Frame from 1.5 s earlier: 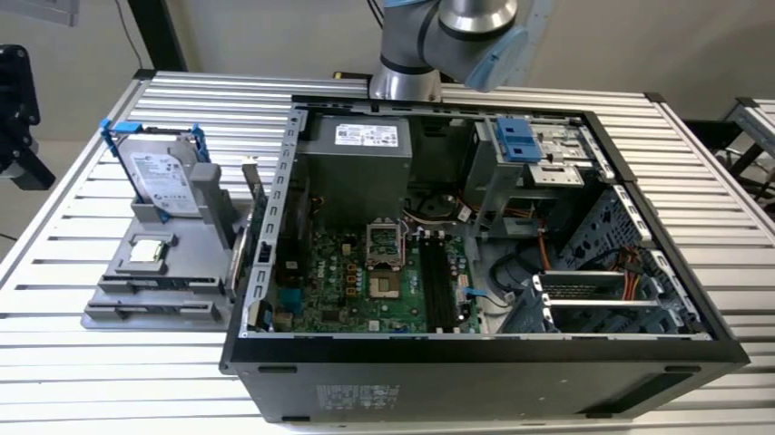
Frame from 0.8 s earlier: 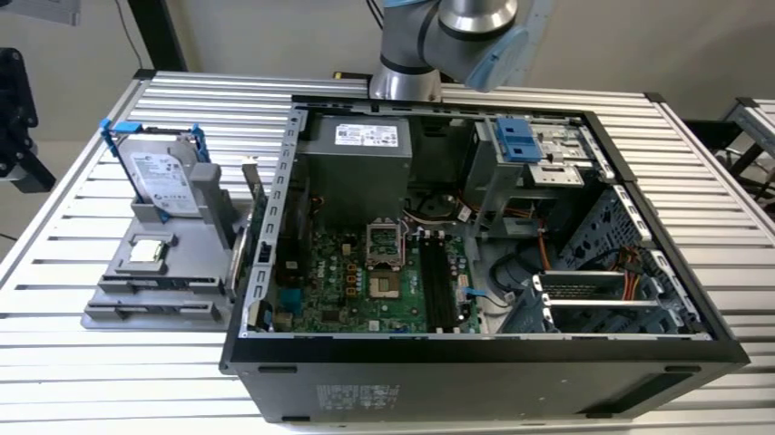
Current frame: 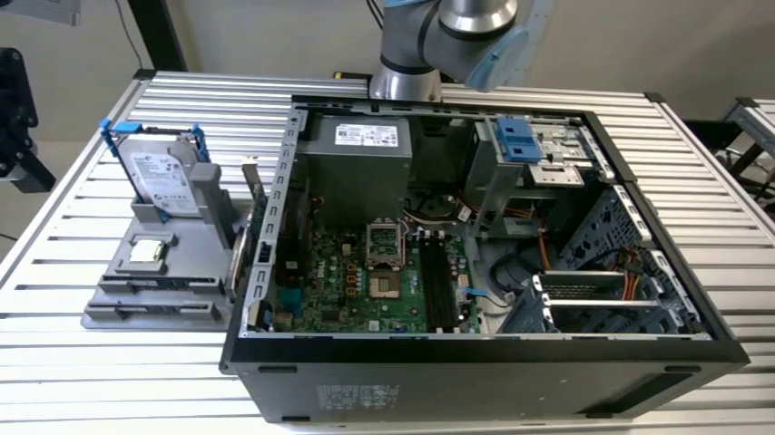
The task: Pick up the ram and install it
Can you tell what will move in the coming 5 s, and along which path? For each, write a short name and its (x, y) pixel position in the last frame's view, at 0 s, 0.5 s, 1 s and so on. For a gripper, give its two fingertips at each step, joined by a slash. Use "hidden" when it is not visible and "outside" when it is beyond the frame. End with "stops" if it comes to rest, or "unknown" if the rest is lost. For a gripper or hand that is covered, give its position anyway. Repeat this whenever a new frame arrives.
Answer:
gripper: (42, 185)/(42, 185) (51, 139)/(12, 216) (51, 139)/(11, 217) (53, 142)/(13, 220) (58, 149)/(16, 226) (64, 155)/(20, 230) (65, 155)/(22, 229) (67, 155)/(24, 228) (71, 154)/(28, 227) (75, 157)/(34, 229) (78, 161)/(39, 232)

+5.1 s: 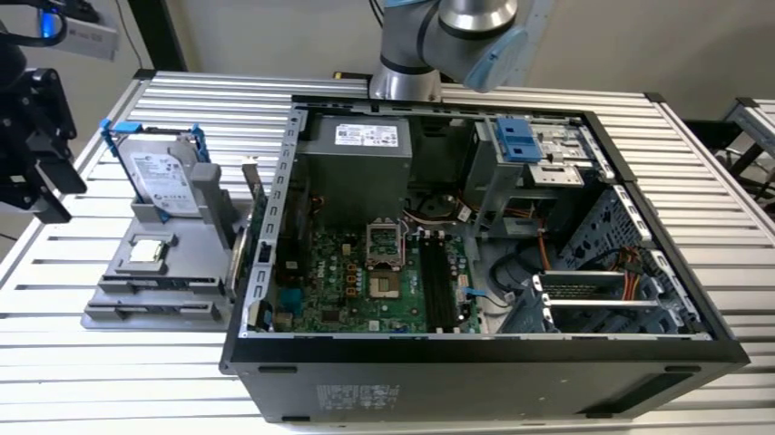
gripper: (79, 161)/(39, 233) (81, 164)/(42, 236) (84, 167)/(46, 238) (86, 170)/(48, 240) (88, 173)/(51, 244) (91, 177)/(55, 248) (94, 182)/(59, 252) (97, 186)/(63, 256) (100, 190)/(66, 260) (103, 196)/(71, 265) (106, 200)/(75, 268)

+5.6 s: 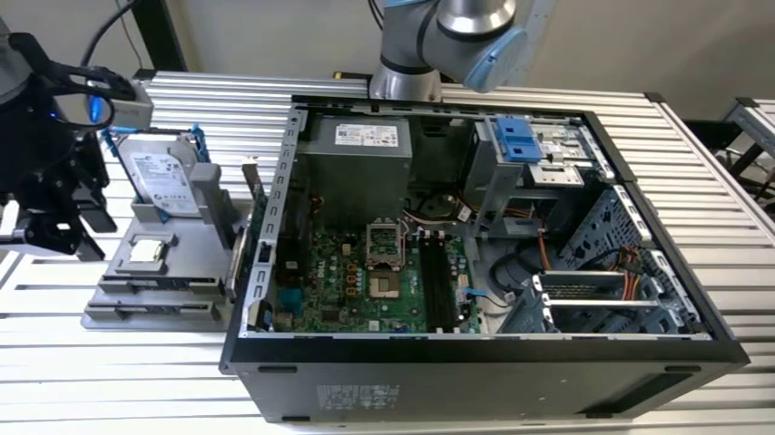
gripper: (109, 204)/(78, 272) (111, 207)/(82, 275) (113, 210)/(84, 278) (116, 215)/(88, 282) (118, 221)/(91, 289) (120, 229)/(93, 297) (121, 238)/(94, 306) (122, 246)/(96, 315) (127, 249)/(101, 318) (130, 252)/(103, 320) (132, 254)/(105, 322)

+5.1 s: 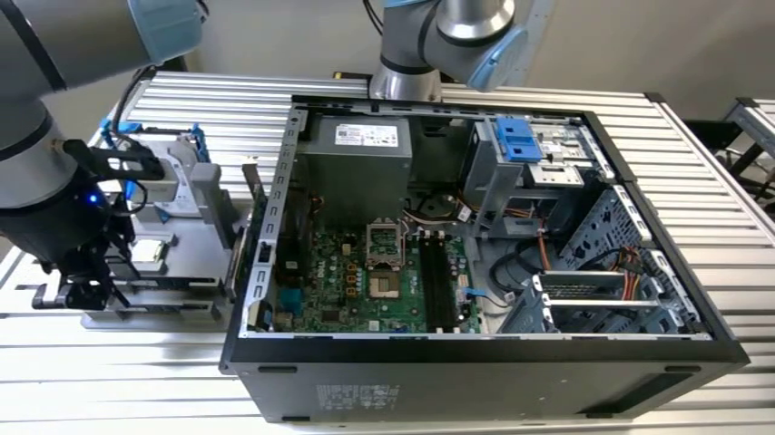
gripper: (133, 254)/(106, 323) (134, 257)/(108, 325) (136, 259)/(110, 327) (139, 261)/(113, 328) (140, 262)/(115, 329) (143, 262)/(117, 329) (144, 264)/(118, 330) (145, 267)/(119, 333) stops

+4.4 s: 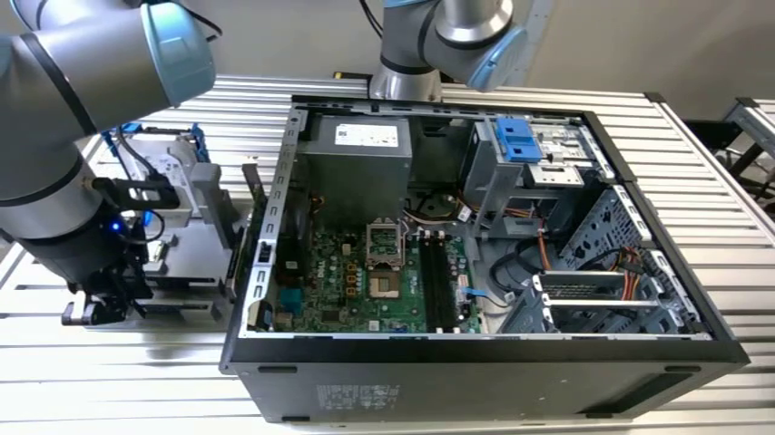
gripper: (146, 270)/(121, 335) (146, 271)/(121, 336) (146, 272)/(120, 337) (146, 272)/(120, 337) (138, 308)/(138, 308) stops

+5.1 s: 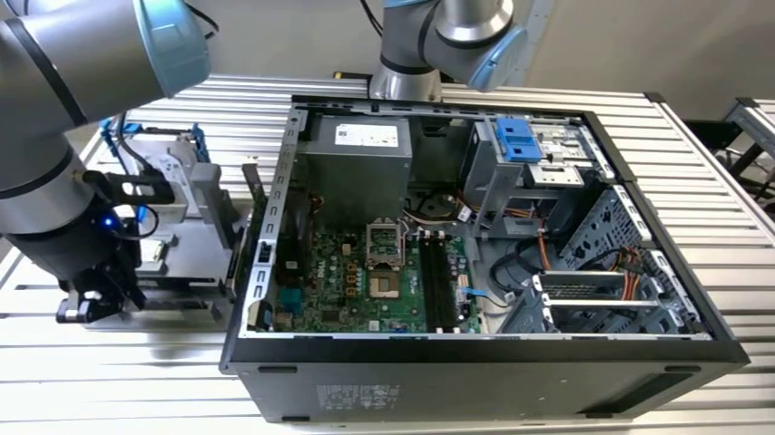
RAM stick: (147, 304) (145, 302) (142, 299) (139, 295) (136, 291) (134, 286) (131, 282) (128, 278) (124, 273) (121, 268) (120, 266)
gripper: (133, 304)/(133, 304) (132, 302)/(132, 302) (129, 299)/(129, 299) (126, 295)/(126, 295) (122, 290)/(122, 290) (118, 285)/(118, 285) (114, 280)/(114, 280) (110, 276)/(110, 276) (107, 271)/(107, 271) (103, 267)/(103, 267) (100, 263)/(100, 263)

